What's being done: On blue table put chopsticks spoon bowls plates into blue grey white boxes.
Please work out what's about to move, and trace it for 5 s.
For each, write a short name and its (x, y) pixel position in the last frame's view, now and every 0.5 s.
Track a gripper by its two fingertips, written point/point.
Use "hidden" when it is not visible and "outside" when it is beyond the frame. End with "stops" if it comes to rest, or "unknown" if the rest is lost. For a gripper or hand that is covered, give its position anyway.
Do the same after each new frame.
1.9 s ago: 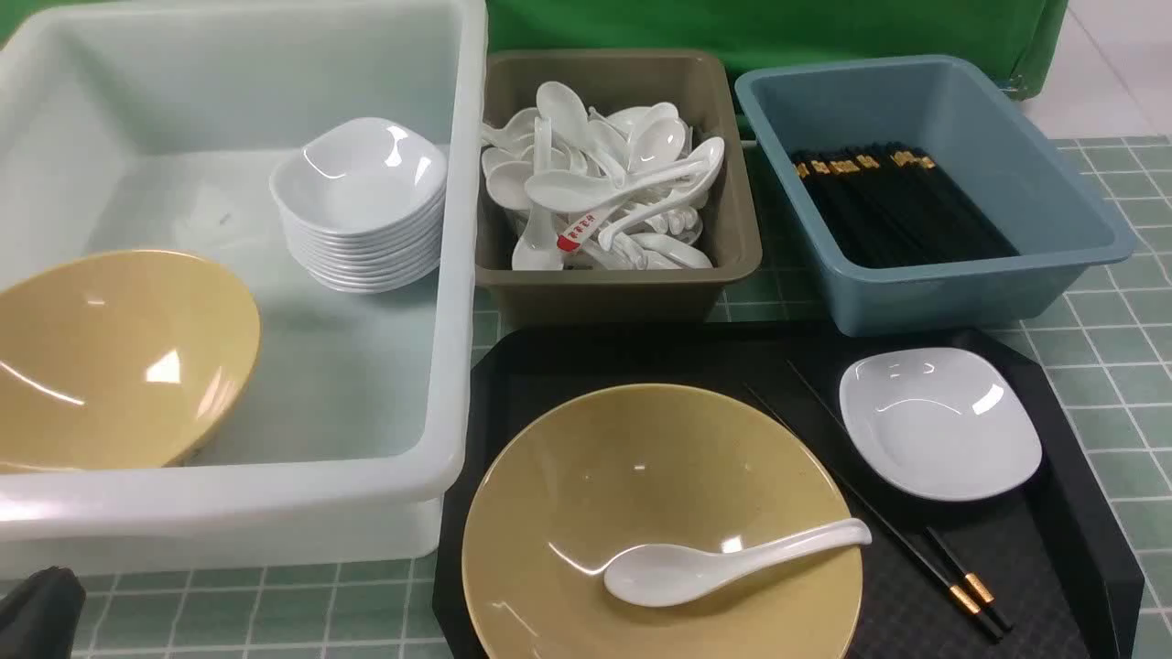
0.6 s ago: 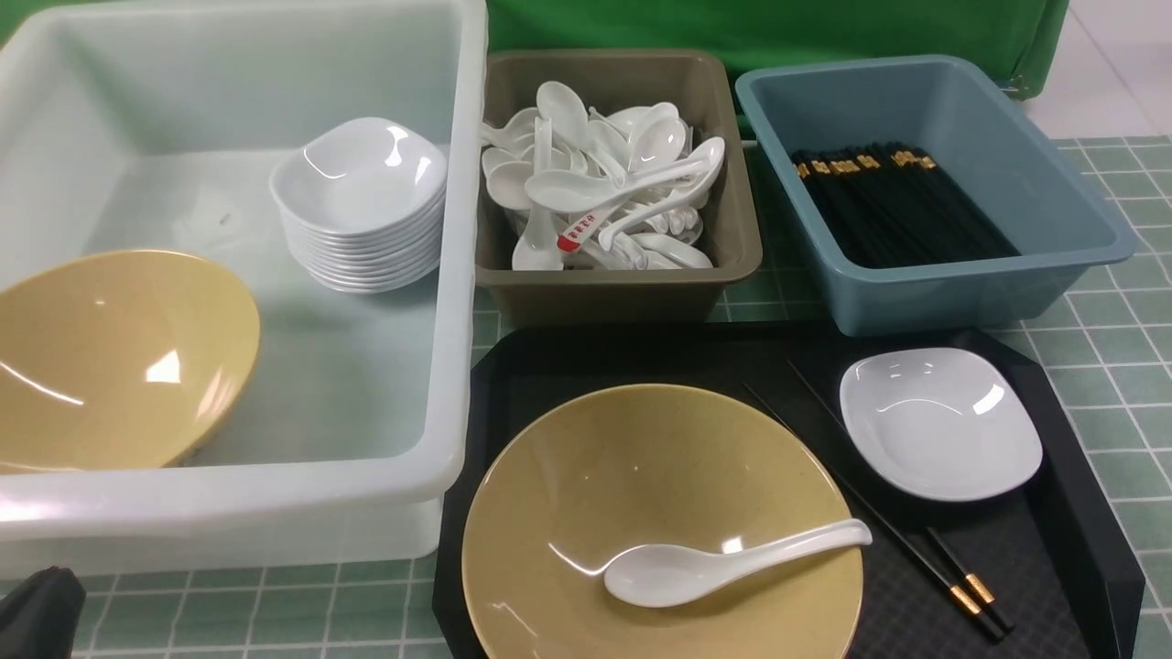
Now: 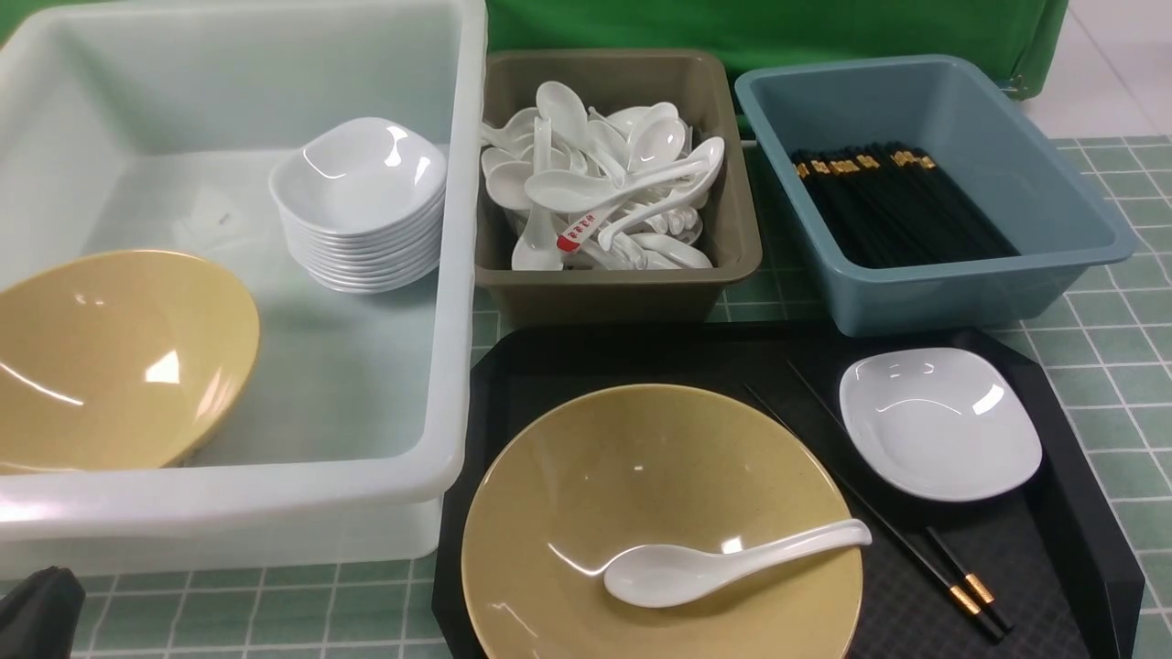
white soup spoon: (729, 564) (729, 564) (729, 564) (729, 564) (728, 560) (722, 544) (716, 527) (694, 287) (659, 150) (648, 178) (648, 178)
robot's left gripper: (67, 591)/(67, 591) (130, 556)/(130, 556) (79, 486)/(79, 486) (93, 389)/(93, 389) (384, 455)/(384, 455) (363, 559)/(363, 559) (385, 492)/(385, 492) (326, 189)/(326, 189) (385, 230)/(385, 230) (554, 277)/(555, 278) (587, 379)/(631, 424)
robot's right gripper: outside outside outside (1127, 456)/(1131, 452) (830, 544)/(828, 523) (735, 616)/(719, 520) (731, 615)/(722, 575) (649, 264)/(662, 228) (607, 87)/(648, 53) (730, 132)/(802, 71) (945, 381)/(962, 363)

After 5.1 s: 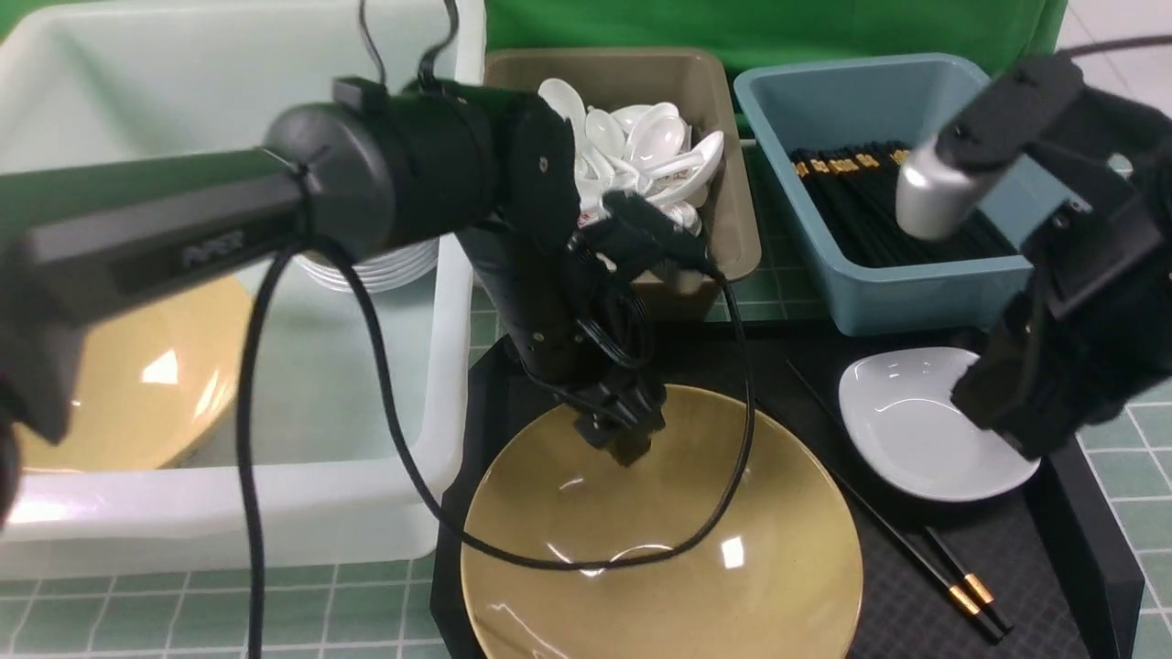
large yellow bowl: (661, 546) (685, 494) (211, 161) (92, 289) (98, 339) (88, 353) (88, 353) (88, 353) (88, 353) (88, 353) hidden
small white dish: (939, 423) (939, 423) (939, 423) (939, 423) (939, 423) (939, 423) (939, 423) (939, 423) (939, 423) (947, 428) (879, 401)
robot's left gripper: (592, 412)/(634, 457) (604, 374)/(607, 375) (31, 146)/(34, 145) outside outside outside/(14, 163) (513, 273)/(515, 274) (763, 399)/(763, 399) (839, 391)/(882, 411) (869, 392)/(895, 402) (831, 327)/(834, 328)
robot's right gripper: (970, 417)/(981, 404) (863, 365)/(866, 356) (578, 284)/(581, 273) (531, 309)/(532, 298) (531, 312)/(533, 301) (729, 320)/(733, 311) (959, 559)/(965, 550) (984, 530)/(1048, 492) (1083, 537)/(1154, 491) (1127, 533)/outside (1160, 385)/(1165, 381)

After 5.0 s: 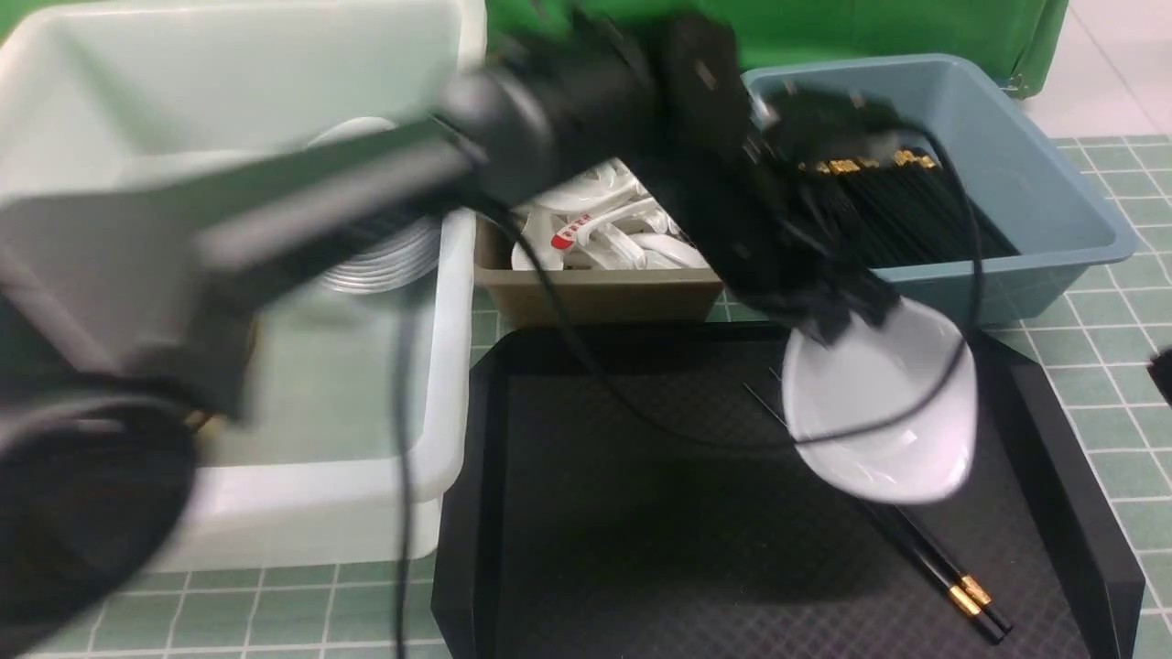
small white dish: (879, 401) (445, 124) (376, 144) (340, 164) (353, 173) (357, 174) hidden hidden (357, 174) stops
black chopstick with gold band: (873, 513) (873, 513) (873, 513) (873, 513) (873, 513) (873, 513) (879, 473) (871, 346) (832, 177) (824, 143) (824, 143)
black chopstick with gold band: (892, 500) (892, 500) (892, 500) (892, 500) (892, 500) (892, 500) (888, 467) (890, 357) (878, 230) (875, 205) (875, 205)
robot's left gripper: (831, 327)/(834, 328) (363, 70)/(366, 71) (262, 100)/(265, 100) (271, 157)/(308, 155) (258, 27)/(322, 31) (475, 202)/(476, 202) (497, 327)/(498, 328) (576, 152)/(578, 153) (637, 43)/(638, 44) (557, 124)/(558, 125) (481, 287)/(482, 288)
robot's right gripper: (1160, 385)/(1165, 381) (772, 303)/(776, 297) (704, 289)/(708, 282) (812, 290)/(818, 283) (935, 466)/(969, 439) (867, 539)/(923, 488) (876, 536)/(890, 523) (907, 225)/(926, 213) (873, 119)/(878, 118) (906, 87)/(911, 85) (804, 141)/(842, 132)

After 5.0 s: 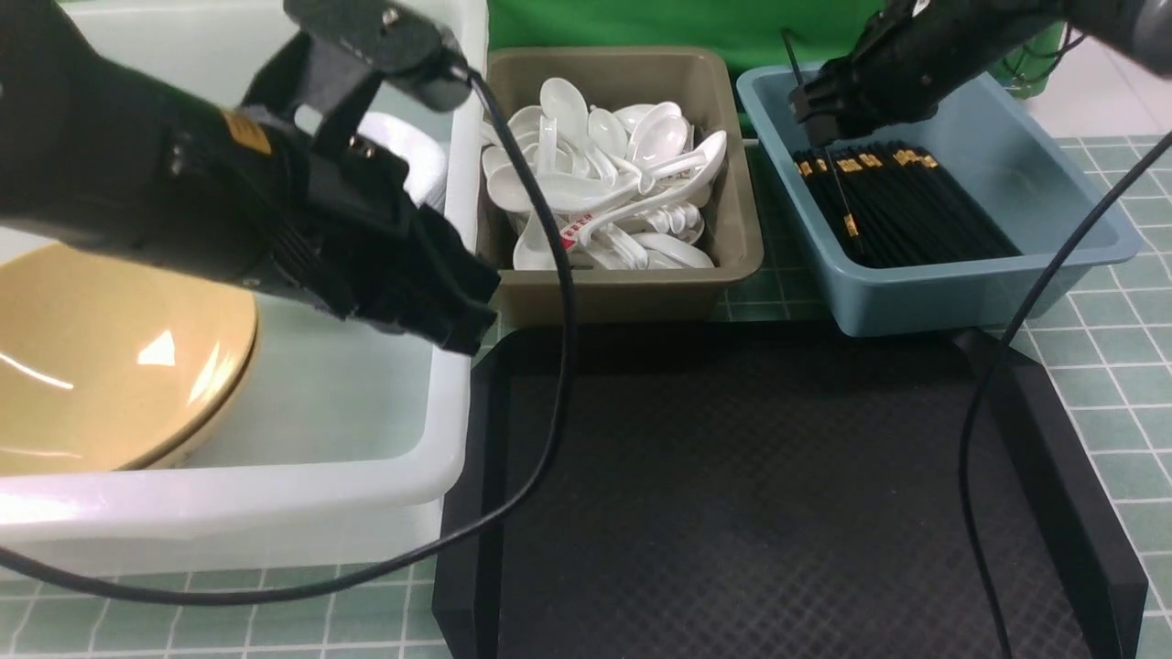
black chopstick with gold band: (824, 143) (824, 143) (830, 152) (839, 170) (848, 187) (857, 205) stops
robot's left gripper: (481, 287)/(482, 288) (468, 300)/(469, 301) (464, 311)/(465, 312) (462, 322)/(463, 322) (318, 335)/(319, 336) (94, 526)/(96, 527) (83, 546)/(85, 546) stops
robot's right gripper: (804, 141)/(842, 132) (795, 179)/(837, 170) (827, 185)/(836, 183) (858, 219)/(868, 217) (870, 125)/(919, 113) (1030, 126)/(1035, 124) (1155, 238)/(1161, 234) (1169, 264)/outside outside outside outside

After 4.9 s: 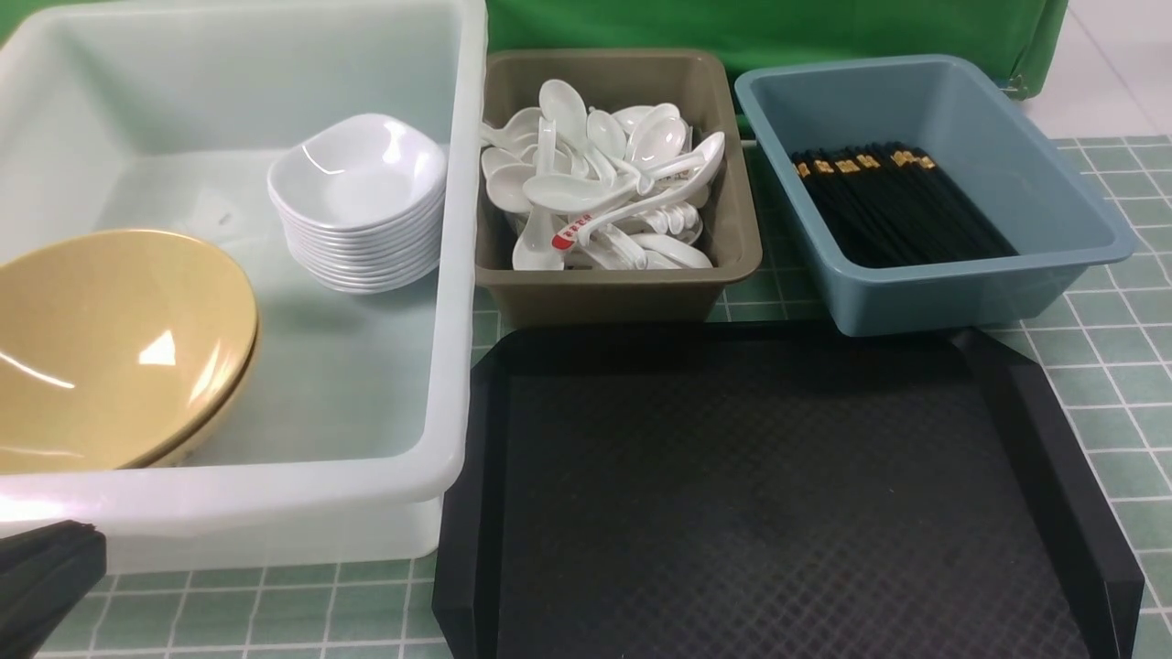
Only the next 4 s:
robot's left gripper: (83, 547)/(84, 548) (73, 545)/(74, 545) (8, 507)/(9, 507) (62, 591)/(62, 591) stops

